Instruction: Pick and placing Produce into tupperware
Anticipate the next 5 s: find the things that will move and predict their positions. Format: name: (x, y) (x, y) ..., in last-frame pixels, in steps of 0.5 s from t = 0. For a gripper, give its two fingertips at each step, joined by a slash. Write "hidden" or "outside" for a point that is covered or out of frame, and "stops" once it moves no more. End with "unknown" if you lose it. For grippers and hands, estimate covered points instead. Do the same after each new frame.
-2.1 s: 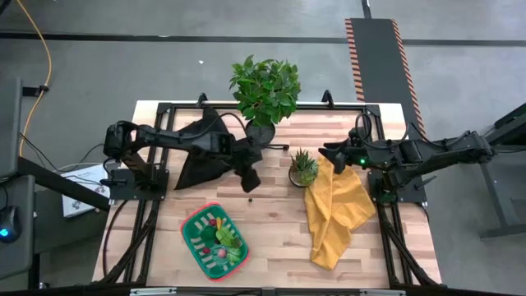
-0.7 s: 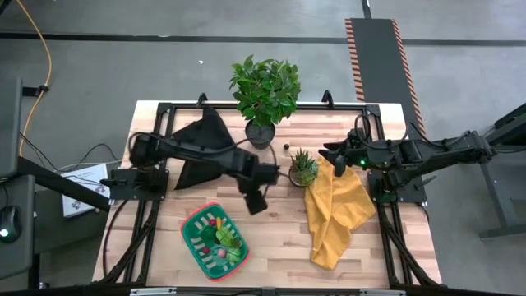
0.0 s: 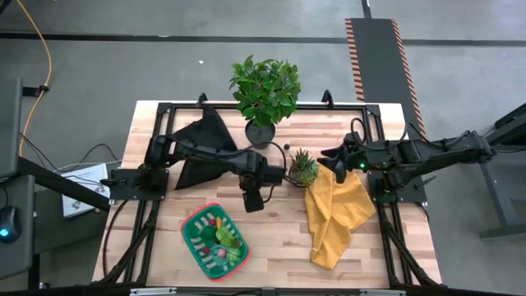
robot's left gripper: (249, 190)/(250, 196) (253, 191)/(257, 196) (251, 193)/(257, 196) (245, 198)/(252, 199) (249, 203)/(255, 204) (248, 204)/(254, 205) (248, 200)/(254, 202) stops
robot's right gripper: (316, 159)/(320, 153) (316, 159)/(320, 153) (316, 161)/(319, 154) (318, 176)/(318, 166) (326, 173)/(325, 163) (328, 170)/(327, 159) stops

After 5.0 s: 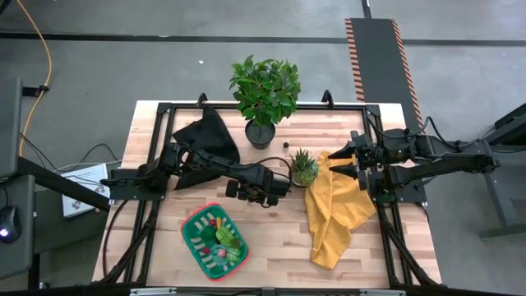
robot's left gripper: (248, 197)/(254, 199) (246, 197)/(252, 199) (246, 199)/(253, 200) (244, 187)/(251, 188) (241, 186)/(247, 187) (245, 177)/(252, 178) (243, 190)/(250, 191) (246, 196)/(253, 196) (247, 196)/(253, 196) (248, 200)/(255, 200) (248, 200)/(254, 200)

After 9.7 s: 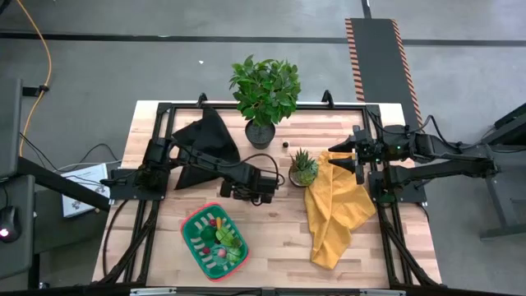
robot's left gripper: (246, 197)/(251, 198) (245, 199)/(250, 199) (247, 200)/(249, 200) (250, 202)/(252, 202) (249, 206)/(252, 207) (249, 206)/(252, 208) (254, 199)/(257, 201) (245, 193)/(247, 195) (227, 210)/(230, 212) (213, 233)/(215, 236) (219, 249)/(222, 252)
robot's right gripper: (327, 161)/(327, 151) (327, 160)/(327, 150) (327, 160)/(327, 150) (327, 160)/(327, 150) (326, 160)/(327, 150) (326, 160)/(326, 150) (325, 160)/(325, 150) (325, 159)/(326, 150) (323, 153)/(324, 143) (318, 148)/(320, 139) (317, 148)/(319, 140)

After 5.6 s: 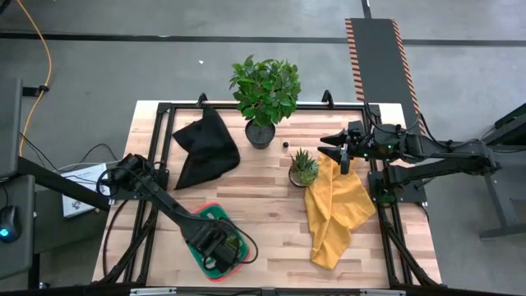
robot's left gripper: (214, 245)/(216, 248) (214, 240)/(219, 247) (215, 238)/(220, 246) (226, 203)/(233, 210) (219, 170)/(226, 177) (217, 141)/(220, 144) (232, 119)/(233, 120) (225, 139)/(225, 140) (204, 131)/(204, 132) stops
robot's right gripper: (317, 148)/(319, 140) (317, 148)/(319, 140) (319, 140)/(323, 133) (315, 136)/(318, 131) (313, 112)/(316, 111) (309, 96)/(314, 93) (309, 109)/(313, 106) (297, 123)/(302, 119) (291, 129)/(297, 124) (292, 138)/(299, 134) (290, 140)/(297, 135)

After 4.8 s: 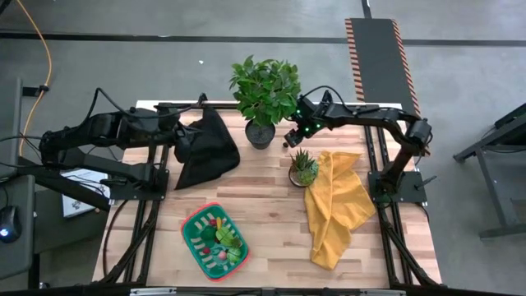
robot's right gripper: (290, 139)/(297, 135) (290, 142)/(297, 138) (292, 146)/(298, 141) (289, 144)/(296, 140) (288, 146)/(294, 142) (285, 147)/(292, 143) stops

